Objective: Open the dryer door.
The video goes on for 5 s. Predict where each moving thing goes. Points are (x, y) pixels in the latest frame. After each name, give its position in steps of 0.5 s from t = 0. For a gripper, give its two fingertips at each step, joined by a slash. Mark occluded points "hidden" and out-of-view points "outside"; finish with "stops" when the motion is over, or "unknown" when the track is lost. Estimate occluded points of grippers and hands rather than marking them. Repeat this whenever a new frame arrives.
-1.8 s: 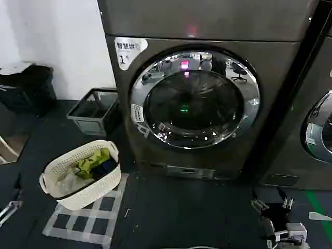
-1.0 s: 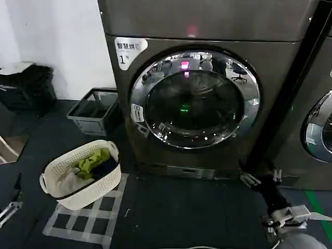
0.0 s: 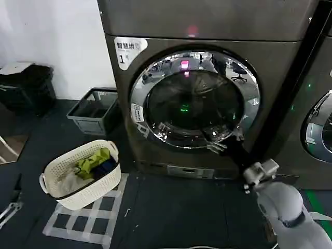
round chrome and glass dryer door: (195, 99) (195, 99) (195, 99) (195, 99) (195, 99) (195, 99) (195, 99) (194, 100) (193, 101) (193, 105) (193, 110)
left gripper: (0, 177)/(21, 173) (0, 178)/(20, 174) (0, 178)/(19, 174) (0, 179)/(17, 175) (0, 179)/(15, 175) (0, 179)/(14, 175) (0, 179)/(13, 175) (0, 179)/(14, 175) (0, 179)/(14, 175) (0, 174)/(18, 171) (7, 159)/(34, 159)
right gripper: (201, 130)/(224, 120) (188, 119)/(211, 108) (173, 115)/(194, 103) (164, 113)/(184, 101) (154, 111)/(175, 99) (145, 109)/(165, 98) (136, 110)/(156, 98) (129, 115)/(148, 100) (125, 121)/(143, 104) (125, 131)/(142, 110) (129, 141)/(145, 114)

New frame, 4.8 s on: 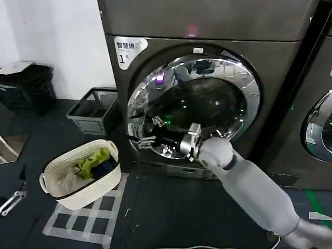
round chrome and glass dryer door: (193, 108) (193, 112) (194, 116) (195, 121) (199, 125) (201, 130) (203, 133) (213, 143) (228, 153) (258, 164) (294, 167)
left gripper: (0, 167)/(25, 165) (18, 146)/(48, 149) (36, 125)/(72, 134) (59, 109)/(95, 125) (91, 104)/(121, 128) (128, 110)/(151, 140) (154, 111)/(170, 142) (170, 111)/(191, 144) (198, 116)/(216, 149) (225, 118)/(242, 150) (252, 123)/(270, 155)
right gripper: (126, 136)/(144, 112) (133, 147)/(148, 118) (139, 159)/(152, 125) (149, 171)/(158, 134) (166, 181)/(171, 144) (195, 177)/(199, 145) (236, 164)/(251, 137) (284, 190)/(300, 171) outside outside outside

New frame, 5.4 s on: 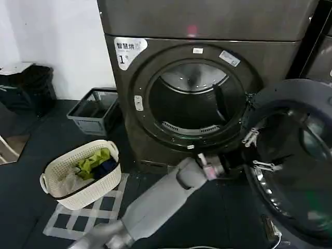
round chrome and glass dryer door: (309, 162) (315, 155) (316, 153) (317, 150) stops
left gripper: (272, 126)/(294, 155) (293, 142)/(305, 172) (287, 145)/(300, 171) (299, 143)/(314, 172) (255, 137)/(270, 165) (170, 133)/(186, 153) (111, 140)/(129, 150) (83, 153)/(91, 158) (65, 163)/(67, 171) (62, 162)/(63, 172) (65, 163)/(66, 173)

